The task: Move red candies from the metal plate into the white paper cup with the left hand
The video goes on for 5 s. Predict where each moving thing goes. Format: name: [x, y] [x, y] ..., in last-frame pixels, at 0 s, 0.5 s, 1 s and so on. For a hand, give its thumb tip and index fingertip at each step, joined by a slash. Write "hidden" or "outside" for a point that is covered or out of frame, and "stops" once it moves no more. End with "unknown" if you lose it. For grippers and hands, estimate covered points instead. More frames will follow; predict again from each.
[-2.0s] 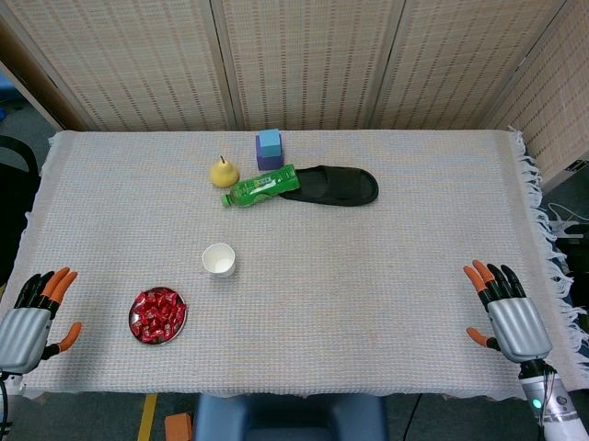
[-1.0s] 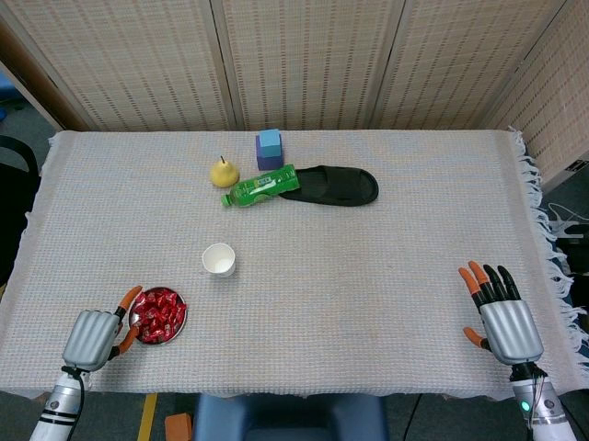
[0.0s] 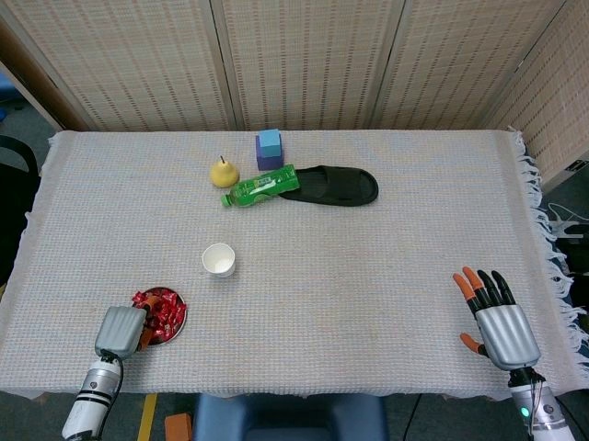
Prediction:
red wrapped candy: [153, 311] [153, 311] [154, 311] [153, 311] [152, 310] [151, 306] [170, 289] [194, 272] hidden hidden [227, 266]
left robot hand: [151, 328]/[156, 299] [154, 327]/[158, 303] [157, 323]/[160, 306] [157, 317]/[159, 305] [155, 314]/[156, 304] [155, 310]/[156, 299] [173, 292]/[176, 280] [211, 269]/[214, 257] [227, 259]/[230, 247] [220, 266]/[225, 250] [212, 284]/[222, 260]
right robot hand: [462, 335]/[455, 276] [461, 337]/[453, 277] [461, 337]/[453, 278] [460, 338]/[452, 279] [460, 338]/[452, 279] [461, 339]/[453, 280] [462, 334]/[456, 275] [465, 325]/[463, 267] [469, 322]/[467, 263] [467, 324]/[464, 264] [462, 327]/[457, 267]

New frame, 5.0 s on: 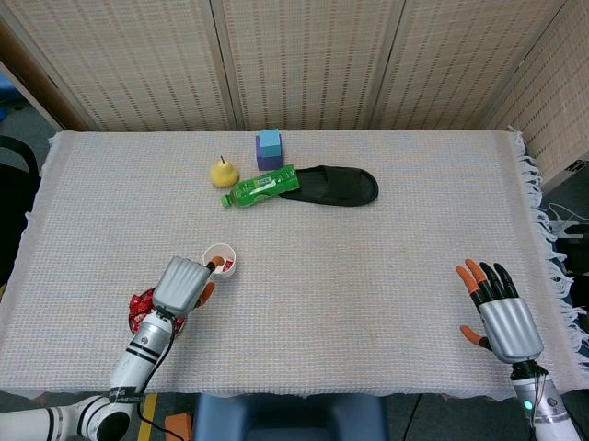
red wrapped candy: hidden [167, 312] [167, 312] [166, 313] [165, 313] [163, 311] [171, 296] [196, 271] [221, 261] [229, 261] [229, 261]
left robot hand: [212, 284]/[222, 260] [172, 319]/[182, 290] [157, 328]/[169, 296] [162, 325]/[167, 301] [164, 321]/[166, 304] [163, 317]/[165, 302] [171, 301]/[173, 286] [194, 274]/[199, 258] [218, 267]/[225, 247] [209, 275]/[220, 247] [174, 300]/[184, 268]
right robot hand: [462, 327]/[457, 267] [455, 337]/[445, 278] [453, 340]/[444, 282] [454, 340]/[445, 282] [455, 341]/[445, 282] [455, 341]/[445, 283] [457, 336]/[448, 278] [460, 329]/[454, 270] [464, 325]/[461, 266] [462, 326]/[458, 267] [455, 333]/[448, 275]

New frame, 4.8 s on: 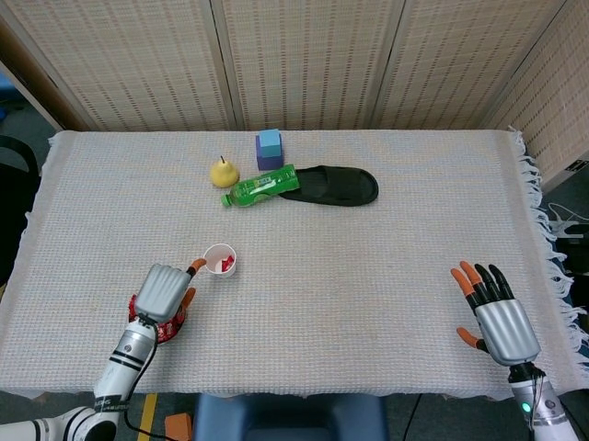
red wrapped candy: [135, 301] hidden [135, 301] [135, 303] [134, 304] [133, 306] [132, 308] [136, 303] [157, 280] [192, 260] [213, 255]
left robot hand: [193, 289]/[204, 261] [146, 317]/[155, 278] [129, 326]/[132, 291] [133, 322]/[136, 294] [137, 318]/[138, 296] [135, 317]/[136, 299] [134, 316]/[134, 303] [137, 309]/[138, 297] [159, 286]/[161, 273] [193, 265]/[196, 252] [213, 259]/[217, 246]
right robot hand: [458, 329]/[452, 270] [451, 339]/[443, 281] [449, 342]/[441, 285] [450, 343]/[440, 286] [450, 345]/[440, 288] [449, 345]/[438, 288] [449, 345]/[438, 289] [450, 344]/[440, 286] [453, 339]/[445, 280] [457, 332]/[451, 273] [458, 329]/[453, 270]

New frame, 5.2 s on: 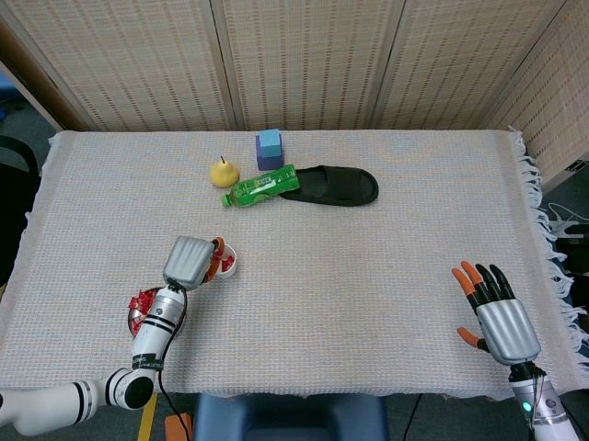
red wrapped candy: [145, 300] [145, 300] hidden [145, 300] [145, 300] [145, 300] [144, 302] [141, 302] [143, 295] [162, 280] [203, 261]
left robot hand: [217, 258]/[221, 245] [213, 270]/[221, 241] [158, 305]/[165, 272] [137, 309]/[142, 275] [138, 308]/[142, 284] [140, 310]/[145, 289] [142, 309]/[146, 294] [141, 308]/[144, 293] [143, 300]/[144, 286] [161, 284]/[163, 270] [201, 265]/[205, 250]
right robot hand: [458, 329]/[453, 270] [456, 332]/[449, 273] [451, 337]/[442, 279] [449, 340]/[440, 282] [447, 341]/[439, 284] [448, 342]/[438, 284] [448, 342]/[438, 284] [448, 342]/[437, 284] [449, 341]/[439, 282] [452, 337]/[443, 278] [456, 330]/[450, 271]

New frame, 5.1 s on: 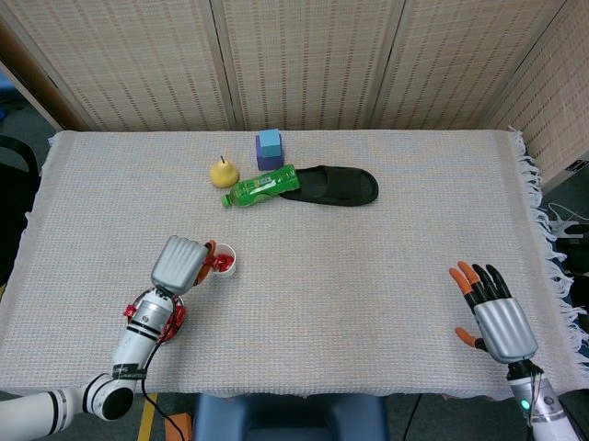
red wrapped candy: [211, 257] [227, 257] [225, 258] [222, 264] stops
left robot hand: [209, 261]/[214, 246] [225, 262]/[229, 247] [221, 263]/[226, 245] [221, 265]/[235, 232] [224, 268]/[238, 235] [221, 266]/[236, 234] [205, 283]/[219, 249] [188, 320]/[201, 287] [181, 326]/[190, 298] [179, 324]/[186, 301] [181, 324]/[186, 306]
right robot hand: [456, 329]/[451, 270] [458, 327]/[454, 267] [461, 327]/[457, 266] [461, 327]/[457, 266] [461, 327]/[456, 267] [460, 327]/[456, 267] [458, 331]/[453, 271] [451, 339]/[441, 280] stops

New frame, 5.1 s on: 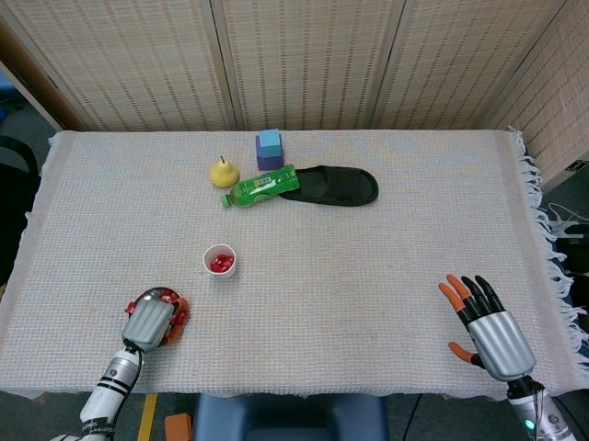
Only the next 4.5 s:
red wrapped candy: [182, 316] [178, 316] [176, 317] [171, 311] [182, 285] [209, 263] [219, 259] [224, 260] stops
left robot hand: [181, 324]/[186, 307] [178, 324]/[182, 308] [177, 325]/[180, 310] [173, 319]/[176, 302] [182, 291]/[185, 276] [207, 267]/[211, 253] [214, 263]/[220, 244] [216, 263]/[225, 239] [168, 305]/[177, 277] [143, 330]/[151, 303]
right robot hand: [450, 344]/[440, 285] [450, 343]/[441, 284] [450, 343]/[441, 284] [450, 343]/[441, 284] [452, 337]/[443, 278] [456, 330]/[449, 271] [457, 329]/[452, 270] [458, 329]/[453, 269] [453, 333]/[447, 274] [449, 338]/[440, 280]

